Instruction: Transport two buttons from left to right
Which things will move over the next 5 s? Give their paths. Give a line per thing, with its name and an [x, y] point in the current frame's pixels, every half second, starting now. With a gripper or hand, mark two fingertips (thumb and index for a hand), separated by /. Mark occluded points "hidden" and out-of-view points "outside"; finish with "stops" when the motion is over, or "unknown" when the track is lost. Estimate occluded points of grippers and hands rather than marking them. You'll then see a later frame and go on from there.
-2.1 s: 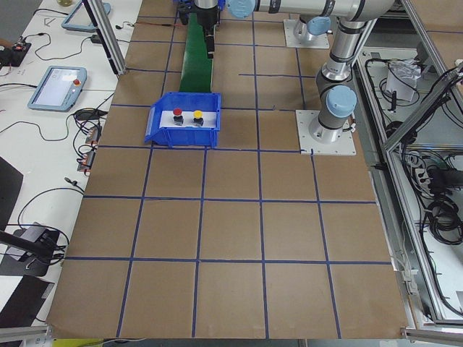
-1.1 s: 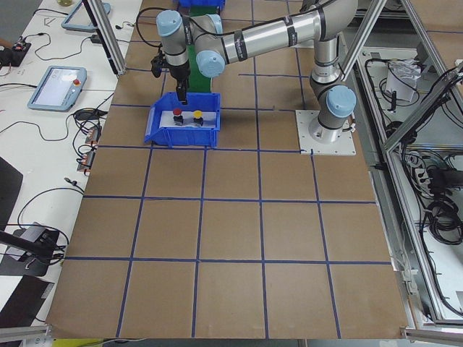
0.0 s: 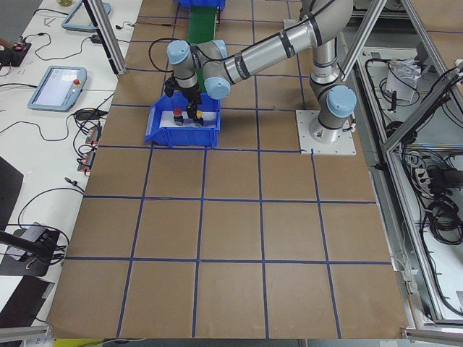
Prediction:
yellow push button: [198, 118] [198, 118] [198, 118] [198, 118] [198, 118] [198, 118] [198, 114] [196, 104] [193, 92] [191, 79] [190, 76]
robot's left gripper: [196, 120]/[200, 105] [194, 124]/[198, 110] [192, 125]/[196, 113] [193, 122]/[195, 114] [194, 121]/[196, 113] [195, 122]/[197, 113] [197, 119]/[198, 113] [190, 109]/[191, 103] [185, 87]/[187, 81] [187, 78]/[187, 73] [187, 82]/[187, 77]

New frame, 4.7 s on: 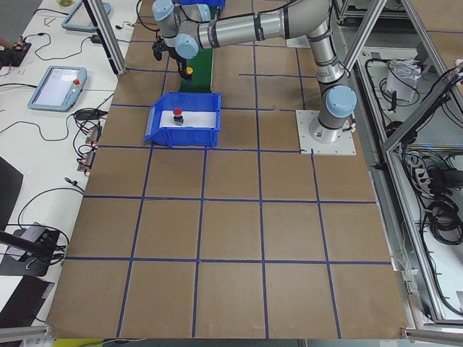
red push button: [178, 116] [178, 116] [178, 116] [178, 116] [178, 116] [178, 116] [178, 116] [178, 116] [178, 113] [179, 104] [182, 94]
human hand: [7, 48]/[12, 47] [10, 46]/[16, 44] [9, 45]/[16, 41] [8, 43]/[14, 39] [8, 42]/[14, 38] outside outside outside [8, 48]/[14, 46] stops
robot's left gripper: [187, 79]/[187, 74] [188, 82]/[188, 78] [189, 82]/[188, 73] [183, 81]/[181, 68] [172, 105]/[172, 90] [171, 118]/[174, 102] [174, 124]/[178, 109] [175, 124]/[179, 112] [177, 119]/[179, 113] [177, 111]/[179, 104] [184, 89]/[184, 82]

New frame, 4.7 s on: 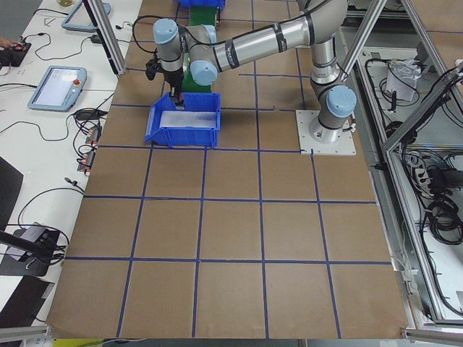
yellow push button: hidden hidden [193, 60] [193, 59] [193, 58] [193, 56] [193, 54] [193, 52] [194, 50] stops
red push button: [179, 100] [183, 90] [186, 81] [188, 77] [189, 79] [190, 78] [190, 75] [190, 74] [191, 72] [191, 69] [191, 68]
robot's left gripper: [178, 104]/[180, 97] [187, 82]/[187, 76] [189, 76]/[189, 71] [187, 82]/[187, 76] [188, 83]/[189, 77] [187, 79]/[188, 68] [185, 79]/[184, 66] [197, 75]/[197, 60] [202, 68]/[202, 54] [203, 60]/[203, 46] [202, 61]/[202, 47]

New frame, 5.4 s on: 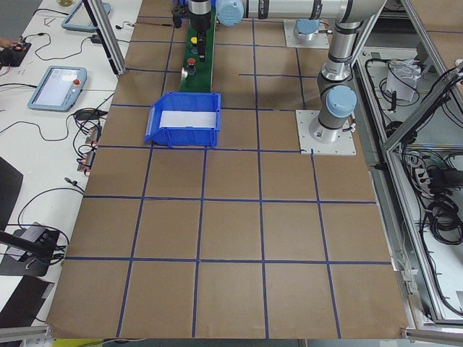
yellow push button: [195, 45] [195, 43] [195, 42] [195, 40] [195, 38] [195, 37] [195, 35] [196, 34] [196, 33] [196, 31] hidden
red push button: [191, 67] [191, 65] [192, 63] [192, 61] [192, 59] [192, 57] [192, 56] [193, 54] [193, 52] stops

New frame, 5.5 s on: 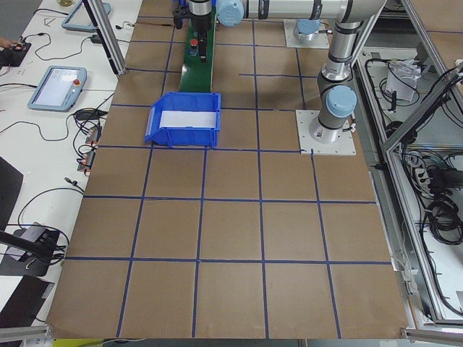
red push button: [193, 47] [193, 45] [194, 43] [194, 42] [194, 40] [194, 39] [195, 38] [195, 36] [195, 35] stops

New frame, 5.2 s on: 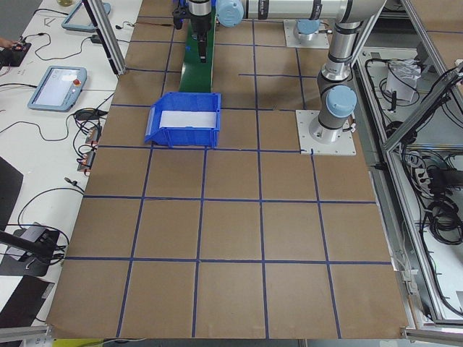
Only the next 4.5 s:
robot's right gripper: [207, 7]/[192, 7] [207, 8]/[192, 8] [207, 8]/[192, 8] [207, 8]/[193, 8] [202, 8]/[197, 7] outside outside outside outside outside

